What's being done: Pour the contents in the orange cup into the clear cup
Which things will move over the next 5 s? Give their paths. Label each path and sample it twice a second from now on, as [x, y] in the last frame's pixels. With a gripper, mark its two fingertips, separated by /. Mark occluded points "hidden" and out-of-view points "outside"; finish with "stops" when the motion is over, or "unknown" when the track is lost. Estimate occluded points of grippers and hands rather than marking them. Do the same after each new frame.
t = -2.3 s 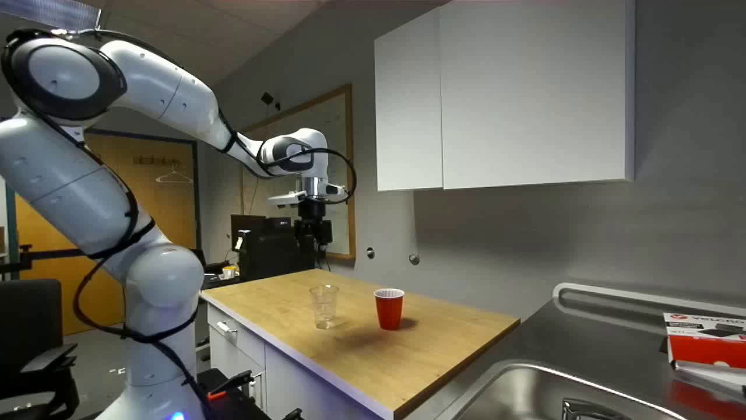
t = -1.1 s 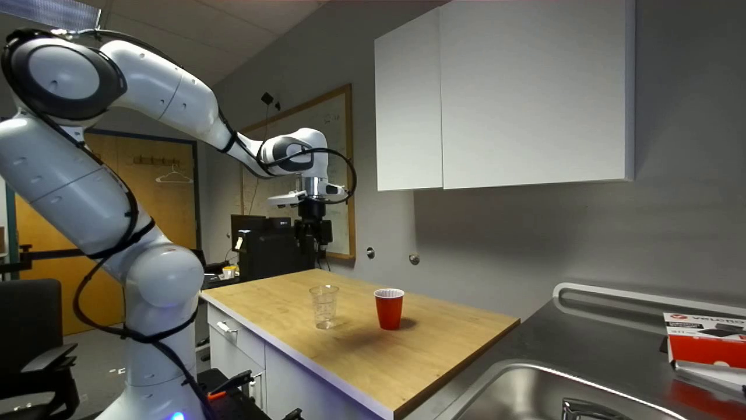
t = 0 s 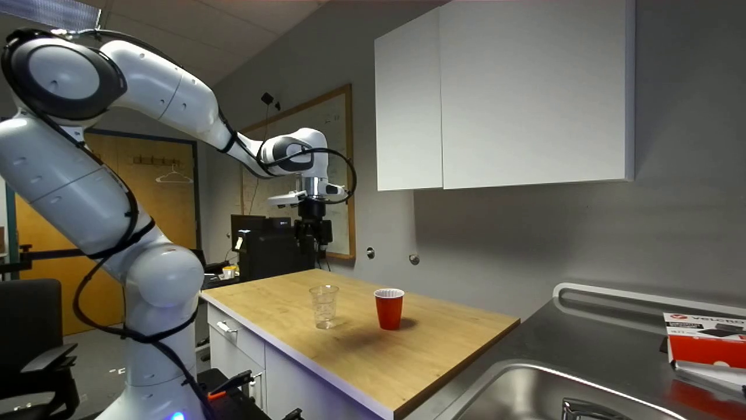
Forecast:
orange plastic cup: [389, 308] [389, 308] [389, 308] [389, 308] [389, 308] [389, 308] [389, 307] [389, 302] [386, 298] [369, 292] [344, 284]
gripper: [322, 258]/[304, 255] [327, 260]/[310, 256] [355, 262]/[339, 259] [381, 269]/[365, 265] [404, 276]/[386, 271] [409, 298]/[391, 289] [405, 312]/[393, 305] [399, 307]/[398, 306] [396, 293]/[395, 292] [376, 288]/[376, 288] [345, 279]/[344, 279]

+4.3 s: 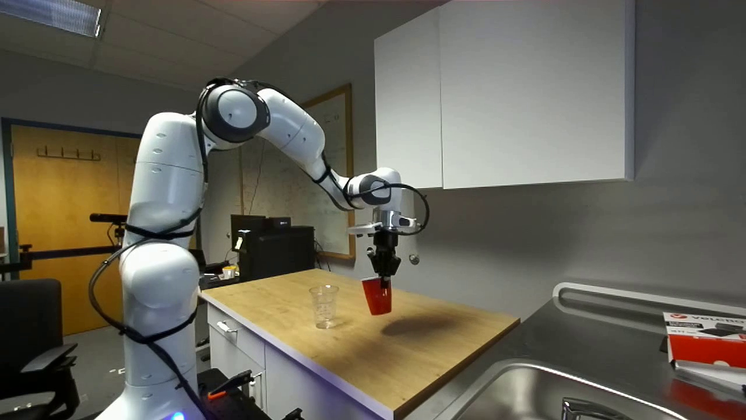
orange plastic cup: [378, 295] [353, 287] [332, 279] [338, 272] [343, 268] [334, 263] [332, 258] [331, 255] stops
gripper: [386, 288]/[385, 288] [354, 284]/[354, 284] [333, 267]/[332, 268] [337, 262]/[337, 262] [338, 257]/[338, 258] [326, 255]/[326, 256] [322, 249]/[323, 250] [321, 246]/[322, 247] stops

